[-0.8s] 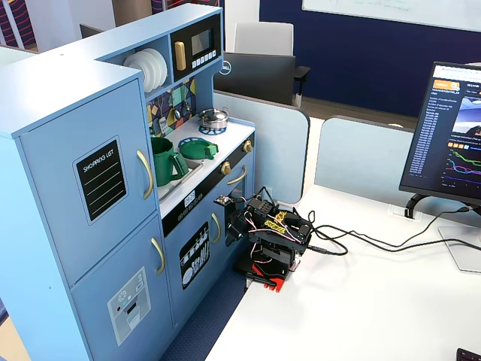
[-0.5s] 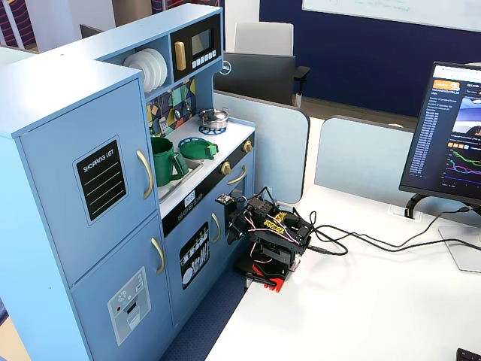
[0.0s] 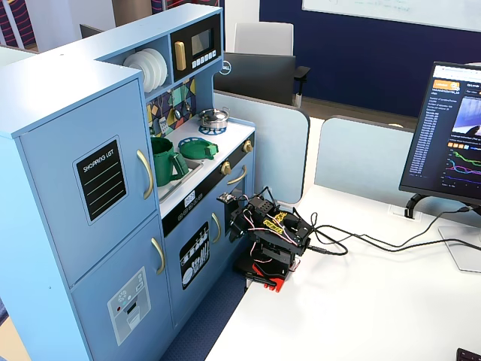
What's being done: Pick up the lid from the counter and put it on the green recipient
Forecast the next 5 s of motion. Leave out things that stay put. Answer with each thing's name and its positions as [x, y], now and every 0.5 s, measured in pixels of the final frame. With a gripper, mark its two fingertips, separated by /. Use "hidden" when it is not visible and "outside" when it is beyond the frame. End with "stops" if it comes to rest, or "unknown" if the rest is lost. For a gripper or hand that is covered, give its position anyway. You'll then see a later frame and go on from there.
green lid with handle: [198, 150] [198, 150] [198, 150] [198, 150] [190, 133] [177, 123] [164, 131] [160, 138] [159, 142] stops
black robot gripper: [230, 242]/[232, 241] [213, 176]/[215, 174] [204, 155]/[209, 151] [202, 152]/[206, 149] [195, 136]/[199, 133] [184, 127]/[188, 123] [171, 133]/[176, 130] [165, 140]/[170, 135] [161, 144]/[169, 135] [162, 139]/[175, 127] [188, 173]/[196, 165]

